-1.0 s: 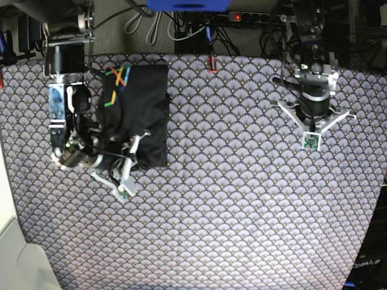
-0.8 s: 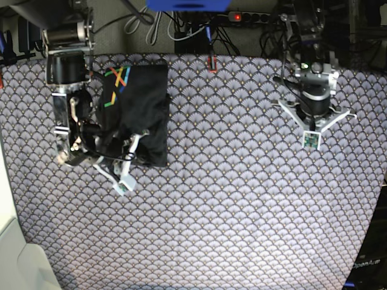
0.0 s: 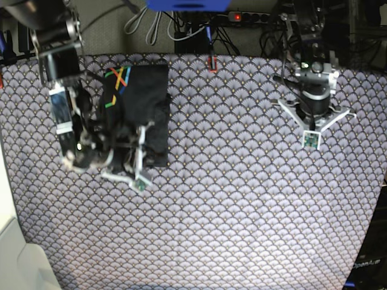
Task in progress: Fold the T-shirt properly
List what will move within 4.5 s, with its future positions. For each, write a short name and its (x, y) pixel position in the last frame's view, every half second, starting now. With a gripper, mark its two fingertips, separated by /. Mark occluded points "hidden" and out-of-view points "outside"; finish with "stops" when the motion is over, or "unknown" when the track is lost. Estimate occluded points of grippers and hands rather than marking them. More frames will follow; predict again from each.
robot's left gripper: (313, 135)/(313, 135) (322, 139)/(322, 139) (326, 131)/(326, 131) (320, 124)/(320, 124) (320, 112)/(320, 112) (311, 84)/(311, 84) (284, 19)/(284, 19) outside (267, 1)/(267, 1) (275, 24)/(274, 23)
robot's right gripper: (153, 154)/(153, 155) (122, 128)/(121, 128) (118, 110)/(117, 111) (112, 91)/(112, 92) (96, 91)/(95, 92) (61, 75)/(60, 76) (46, 12)/(45, 13) outside (110, 1)/(110, 2) (118, 5)/(118, 5)

